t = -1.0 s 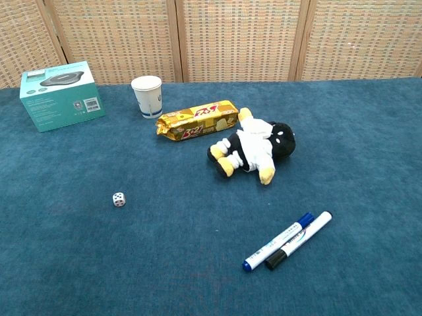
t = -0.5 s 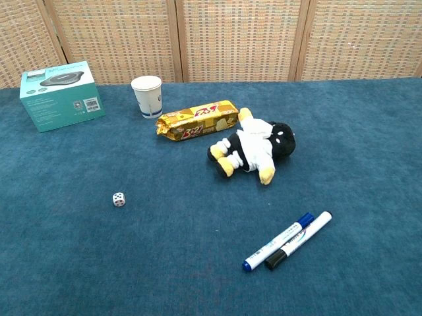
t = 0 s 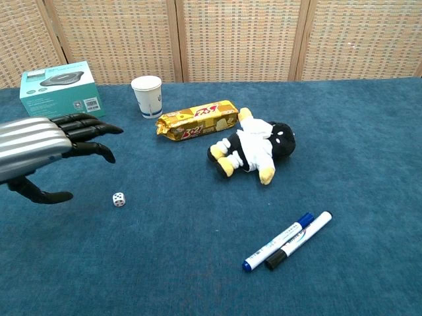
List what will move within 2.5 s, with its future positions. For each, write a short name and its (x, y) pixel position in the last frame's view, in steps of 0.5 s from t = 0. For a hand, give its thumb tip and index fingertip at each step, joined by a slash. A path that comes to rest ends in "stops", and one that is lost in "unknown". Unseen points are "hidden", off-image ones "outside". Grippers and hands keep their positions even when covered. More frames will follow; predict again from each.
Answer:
small white die: (119, 199) (119, 199) (118, 199) (114, 190) (91, 127) (84, 133)
robot hand: (71, 196)/(113, 161) (100, 204)/(127, 184) (111, 205)/(125, 196) (111, 197)/(120, 191) (89, 136)/(99, 127) (65, 73)/(74, 36)

